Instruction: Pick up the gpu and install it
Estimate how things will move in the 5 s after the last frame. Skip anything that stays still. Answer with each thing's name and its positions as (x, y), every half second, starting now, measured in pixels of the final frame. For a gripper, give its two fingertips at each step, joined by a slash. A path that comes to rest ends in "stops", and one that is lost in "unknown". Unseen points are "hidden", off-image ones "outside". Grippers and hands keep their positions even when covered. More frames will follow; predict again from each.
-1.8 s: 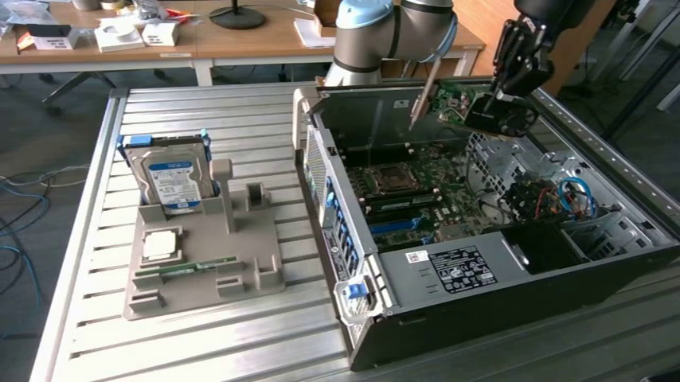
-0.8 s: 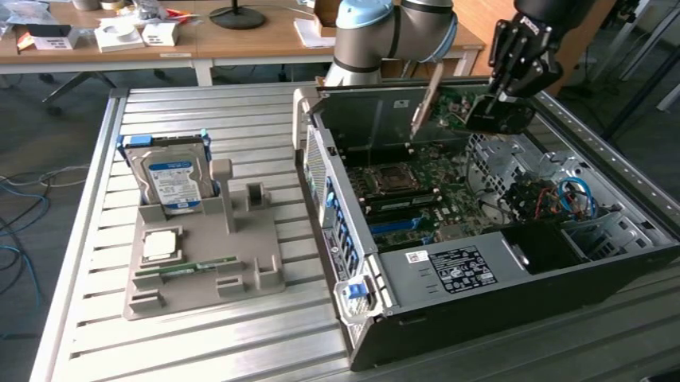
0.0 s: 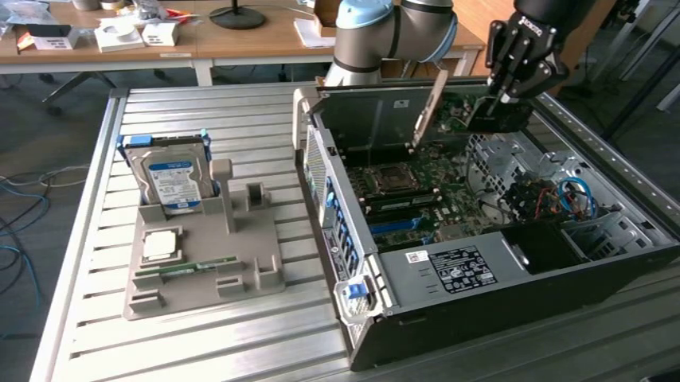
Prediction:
green graphics card with black fan: (473, 111) (473, 112) (473, 112) (472, 113) (472, 114) (471, 117) (471, 119) (471, 119) (470, 120) (469, 123) (468, 125)
gripper: (488, 106)/(494, 113) (488, 106)/(494, 113) (488, 106)/(494, 113) (488, 106)/(494, 113) (488, 107)/(494, 114) (486, 110)/(492, 118) (486, 111)/(492, 119) (486, 111)/(492, 119) (485, 112)/(491, 120) (483, 116)/(489, 124) (482, 118)/(488, 126)

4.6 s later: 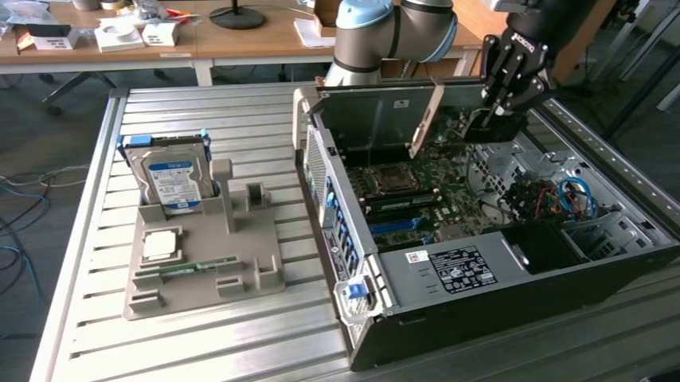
green graphics card with black fan: (469, 124) (468, 125) (467, 126) (467, 127) (467, 128) (465, 131) (463, 134) (461, 137) (458, 140) stops
gripper: (483, 117)/(489, 125) (482, 118)/(488, 126) (482, 119)/(488, 126) (482, 119)/(488, 126) (481, 122)/(487, 129) (478, 127)/(484, 134) (476, 130)/(482, 137) (475, 132)/(481, 139) (472, 133)/(477, 140) stops

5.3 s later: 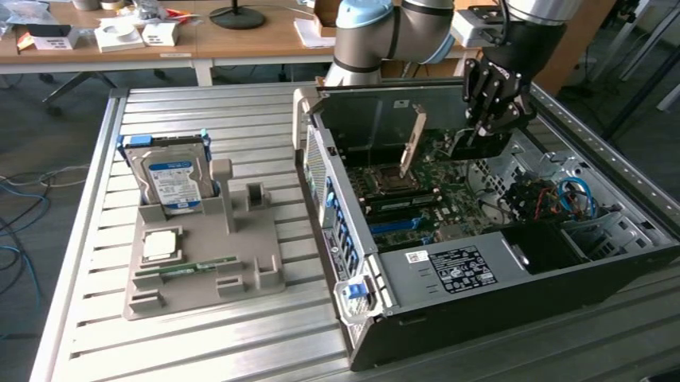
green graphics card with black fan: (454, 144) (453, 147) (452, 149) (452, 151) (452, 153) (453, 154) (452, 155) (450, 156) stops
gripper: (469, 136)/(474, 144) (467, 139)/(472, 147) (465, 143)/(471, 150) (466, 143)/(471, 151) (468, 147)/(473, 155) (468, 147)/(473, 155) (468, 147)/(473, 155) (468, 147)/(473, 155) (464, 148)/(469, 156) stops

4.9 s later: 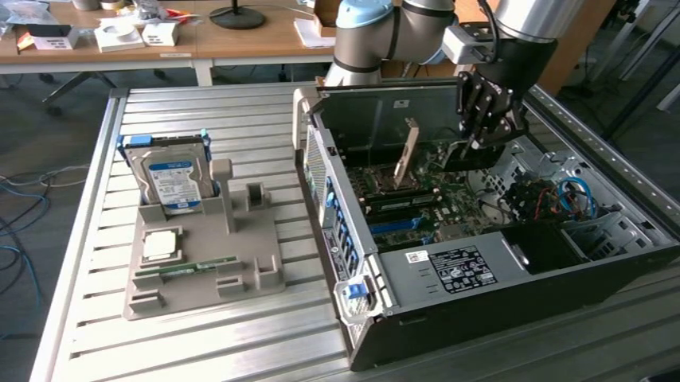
green graphics card with black fan: (446, 156) (444, 160) (443, 165) (442, 166) (441, 167) (439, 167) (437, 167) (436, 167) (435, 169) (434, 172) (432, 175)
gripper: (462, 149)/(467, 156) (460, 153)/(465, 161) (458, 157)/(463, 165) (457, 159)/(462, 166) (457, 159)/(462, 166) (455, 159)/(460, 167) (451, 160)/(456, 168) (451, 160)/(456, 168) (451, 161)/(456, 169) (449, 164)/(454, 172) (448, 168)/(452, 176)

